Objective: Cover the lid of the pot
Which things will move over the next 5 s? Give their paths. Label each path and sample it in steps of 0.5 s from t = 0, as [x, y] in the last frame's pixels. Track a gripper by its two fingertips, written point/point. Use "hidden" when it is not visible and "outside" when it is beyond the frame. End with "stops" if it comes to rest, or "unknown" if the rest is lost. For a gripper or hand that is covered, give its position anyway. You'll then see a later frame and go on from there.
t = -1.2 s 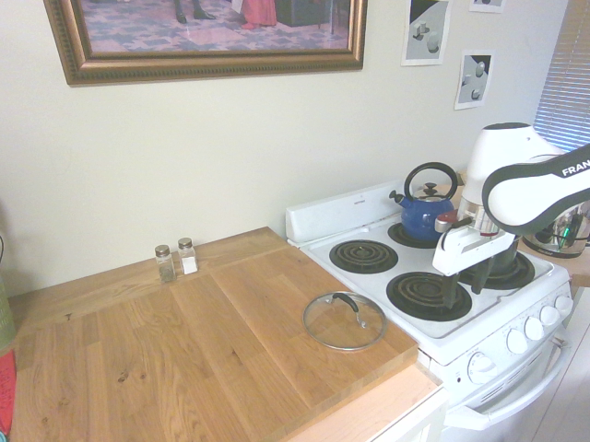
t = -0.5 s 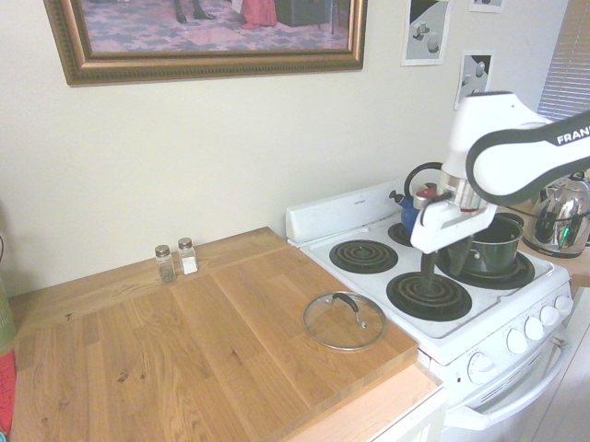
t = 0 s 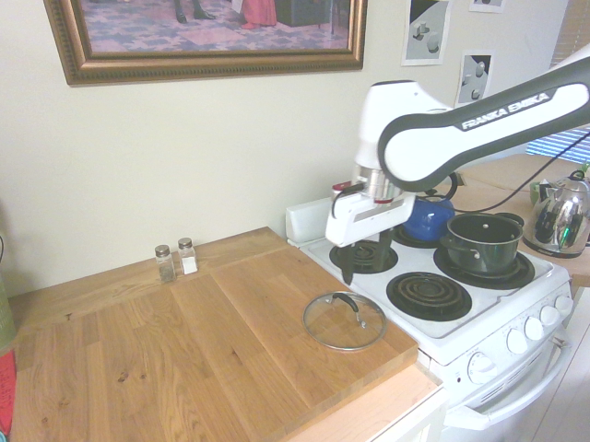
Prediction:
glass pot lid: [344, 320] [344, 320] [344, 320] [344, 320] [344, 320] [346, 319] [383, 285] [423, 249] [464, 213] [486, 216] [486, 221]
robot gripper: [348, 285]/[380, 269] [327, 305]/[357, 287] [333, 314]/[359, 295] [336, 316]/[357, 300] [341, 315]/[352, 306] [345, 311]/[351, 306] [383, 276]/[390, 273] [424, 239]/[432, 238] [465, 203]/[474, 203] [487, 205]/[496, 205] [486, 212]/[496, 212]

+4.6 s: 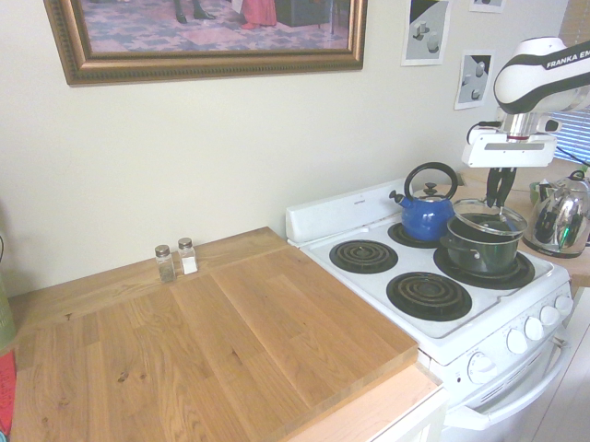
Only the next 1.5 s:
glass pot lid: [490, 216] [485, 222] [487, 226] [490, 229]
robot gripper: [490, 206]/[500, 206] [485, 213]/[494, 213] [486, 217]/[495, 217] [487, 221]/[496, 220]

